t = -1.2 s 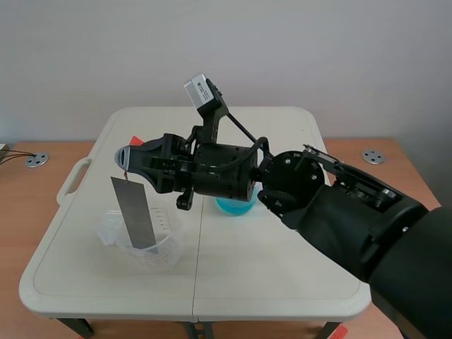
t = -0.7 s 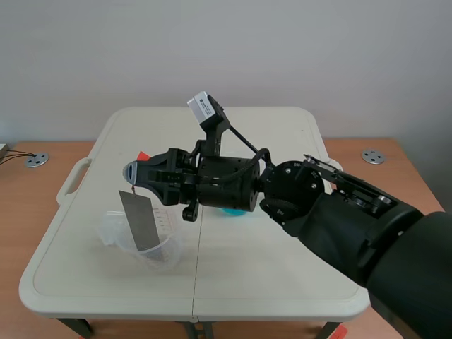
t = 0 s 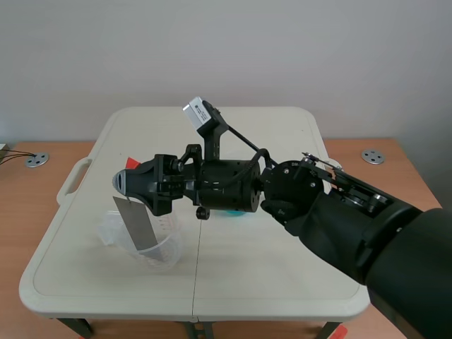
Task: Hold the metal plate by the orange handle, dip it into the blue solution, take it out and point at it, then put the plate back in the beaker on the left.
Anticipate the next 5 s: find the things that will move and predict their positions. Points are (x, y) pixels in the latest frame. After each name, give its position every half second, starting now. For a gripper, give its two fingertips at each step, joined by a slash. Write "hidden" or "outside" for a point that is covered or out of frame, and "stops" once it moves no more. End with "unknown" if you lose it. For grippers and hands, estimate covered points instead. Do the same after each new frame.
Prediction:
metal plate with orange handle: (137, 219) (155, 205) stops
robot's left gripper: outside outside outside outside outside outside/(62, 290) (20, 159)/(103, 206) (24, 186)/(108, 242) (24, 186)/(109, 243) (24, 186)/(109, 242) (27, 175)/(110, 229)
robot's right gripper: (123, 177)/(147, 178) (142, 143)/(168, 147) (136, 142)/(177, 147) (186, 130)/(221, 132) (230, 131)/(271, 115) (271, 166)/(315, 136) (296, 186)/(346, 148) (298, 199)/(351, 160) (299, 203)/(351, 162) stops

